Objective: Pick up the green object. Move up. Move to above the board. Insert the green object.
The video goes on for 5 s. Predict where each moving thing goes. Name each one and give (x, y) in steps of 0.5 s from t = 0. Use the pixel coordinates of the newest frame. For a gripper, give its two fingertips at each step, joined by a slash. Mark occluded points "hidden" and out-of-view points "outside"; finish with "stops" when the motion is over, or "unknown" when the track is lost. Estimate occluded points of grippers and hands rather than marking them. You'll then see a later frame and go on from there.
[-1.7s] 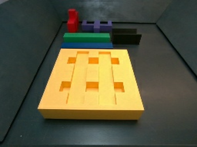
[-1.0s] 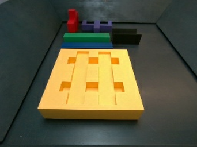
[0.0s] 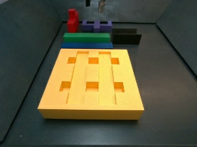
green rectangular bar: (87, 38) (87, 38) (87, 38) (87, 38) (87, 38) (87, 38) (87, 38) (87, 37) (86, 37) (86, 37) (86, 30)
robot gripper: (88, 6)/(101, 13) (88, 9)/(97, 16) (88, 12)/(94, 20) (88, 16)/(92, 26) (90, 24)/(91, 34) (89, 30)/(89, 39) (88, 34)/(88, 42) (88, 37)/(88, 42) (88, 37)/(88, 42) (87, 37)/(87, 42) (87, 29)/(87, 34)

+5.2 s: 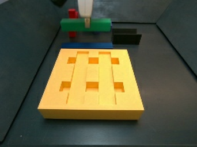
green rectangular bar: (86, 25) hidden hidden hidden hidden hidden hidden (90, 5) (86, 26) (86, 51) (85, 68)
robot gripper: (87, 24)/(87, 28) outside outside outside outside outside outside outside (77, 26)/(98, 28) (78, 46)/(97, 47) (78, 63)/(95, 64)

